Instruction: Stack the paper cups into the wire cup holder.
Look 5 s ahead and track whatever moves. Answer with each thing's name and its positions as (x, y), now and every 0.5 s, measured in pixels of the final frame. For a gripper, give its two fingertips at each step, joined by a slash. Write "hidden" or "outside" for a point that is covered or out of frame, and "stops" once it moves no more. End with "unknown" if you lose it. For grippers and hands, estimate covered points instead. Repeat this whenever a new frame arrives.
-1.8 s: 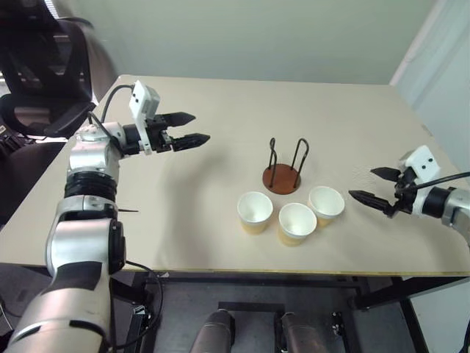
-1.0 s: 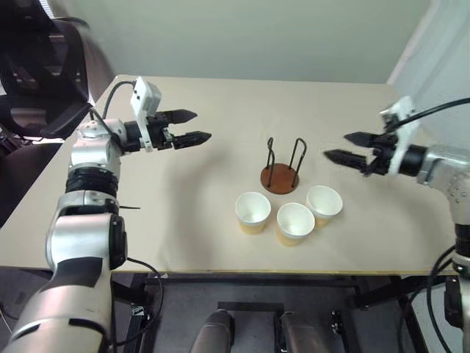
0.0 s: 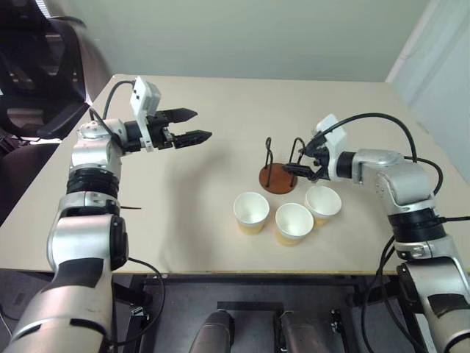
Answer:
left gripper: (198, 113)/(212, 134) (197, 113)/(212, 134) (197, 113)/(211, 134) (196, 113)/(211, 134) (196, 113)/(211, 134) (196, 113)/(211, 134) (196, 113)/(211, 134) (208, 114)/(219, 137) (223, 118)/(231, 143) (226, 119)/(233, 144) (229, 120)/(236, 145)
right gripper: (298, 151)/(281, 167) (295, 154)/(283, 165) (292, 157)/(285, 164) (291, 160)/(289, 163) (292, 160)/(290, 163) (294, 159)/(292, 162) (297, 158)/(295, 161) (311, 157)/(309, 160) (332, 159)/(331, 163) (335, 176)/(334, 185) (338, 193)/(337, 206)

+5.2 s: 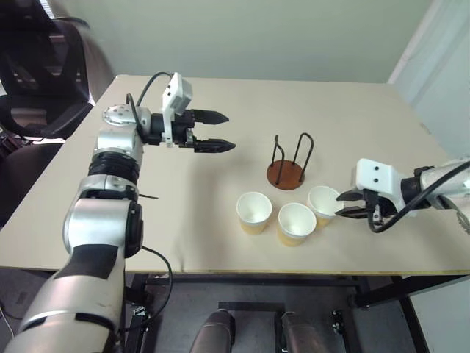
white and tan paper cup: (324, 205) (324, 205) (323, 205) (322, 205) (322, 205) (322, 205) (323, 205) (323, 206) (323, 206) (325, 206) (323, 194)
left gripper: (229, 120)/(236, 146) (232, 148)/(228, 178) (243, 167)/(230, 200) (246, 176)/(230, 210) (244, 175)/(229, 210) (243, 175)/(228, 210) (240, 166)/(226, 200) (236, 154)/(224, 187) (231, 142)/(222, 175) (235, 128)/(230, 161) (237, 119)/(234, 152)
right gripper: (336, 199)/(334, 213) (329, 199)/(330, 214) (326, 203)/(328, 218) (323, 206)/(326, 220) (323, 209)/(327, 222) (323, 211)/(328, 224) (325, 214)/(327, 221) (326, 215)/(327, 221) (327, 216)/(327, 221) (329, 216)/(329, 221) (329, 202)/(328, 207)

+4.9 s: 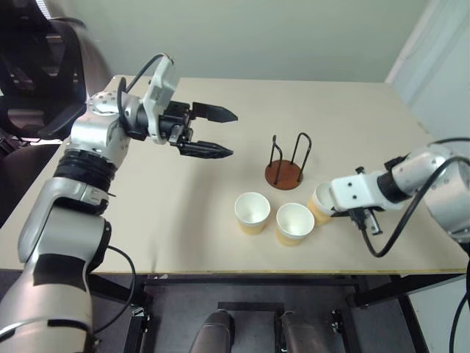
white and tan paper cup: (326, 203) (312, 160) (298, 117) (299, 119) (300, 125) (299, 129) (289, 159) stops
left gripper: (238, 119)/(234, 152) (236, 119)/(233, 152) (234, 119)/(231, 151) (231, 120)/(229, 151) (230, 120)/(228, 151) (230, 120)/(228, 151) (233, 121)/(230, 152) (228, 155)/(220, 186) (231, 153)/(223, 185) (230, 148)/(222, 179) (226, 141)/(221, 172)
right gripper: (331, 210)/(330, 215) (319, 167)/(318, 174) (307, 123)/(305, 132) (307, 126)/(306, 133) (307, 131)/(307, 138) (305, 137)/(305, 143) (277, 118)/(282, 153) (303, 173)/(311, 212) (299, 197)/(312, 234) (304, 209)/(315, 237) (310, 218)/(317, 234)

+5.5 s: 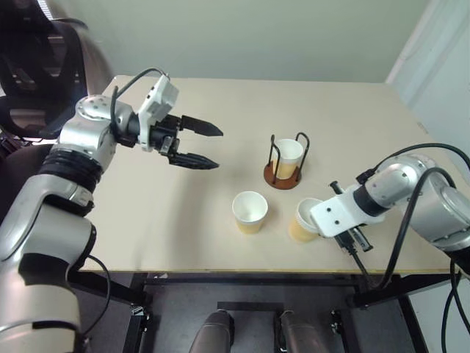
white and tan paper cup: (308, 220) (310, 177) (307, 128) (306, 117) (295, 123) (291, 132) (288, 141) (285, 151) stops
left gripper: (223, 135)/(220, 165) (220, 133)/(217, 163) (217, 129)/(215, 160) (214, 129)/(211, 159) (213, 129)/(211, 159) (214, 130)/(212, 161) (215, 132)/(212, 164) (216, 135)/(213, 167) (217, 147)/(211, 179) (218, 157)/(210, 188) (232, 155)/(222, 187)
right gripper: (317, 227)/(319, 232) (320, 185)/(320, 192) (320, 136)/(318, 145) (316, 126)/(315, 133) (305, 133)/(305, 138) (295, 131)/(297, 144) (283, 122)/(288, 148) (271, 113)/(279, 151) (271, 140)/(279, 182) (274, 158)/(282, 200) (279, 154)/(286, 197)

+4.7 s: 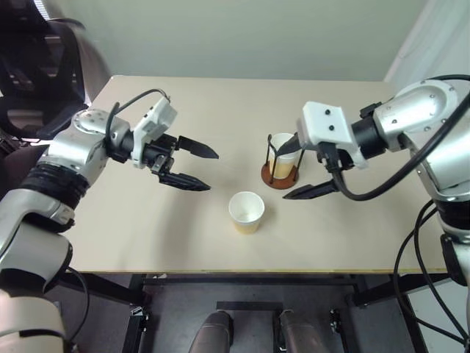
white and tan paper cup: (245, 212) (245, 212) (245, 212) (245, 212) (245, 212) (247, 212) (262, 208) (281, 205) stops
left gripper: (219, 157)/(211, 188) (233, 153)/(223, 185) (217, 150)/(211, 181) (208, 158)/(201, 188) (211, 162)/(202, 194) (211, 164)/(202, 195) (208, 152)/(201, 183) (201, 132)/(198, 163) (197, 120)/(195, 151) (195, 104)/(194, 136) (190, 88)/(192, 119)
right gripper: (275, 155)/(283, 197) (274, 157)/(281, 200) (248, 175)/(259, 215) (244, 189)/(257, 227) (246, 195)/(259, 232) (250, 207)/(259, 231) (267, 218)/(269, 222) (288, 214)/(290, 219) stops

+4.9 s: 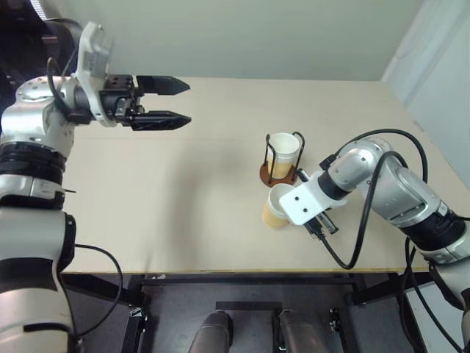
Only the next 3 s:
white and tan paper cup: (281, 206) (285, 179) (289, 146) (297, 121) (294, 127) (291, 131) (287, 146)
right gripper: (289, 214)/(292, 219) (293, 188)/(294, 194) (299, 156)/(298, 163) (305, 132)/(304, 139) (300, 138)/(301, 143) (291, 132)/(292, 143) (269, 112)/(272, 143)

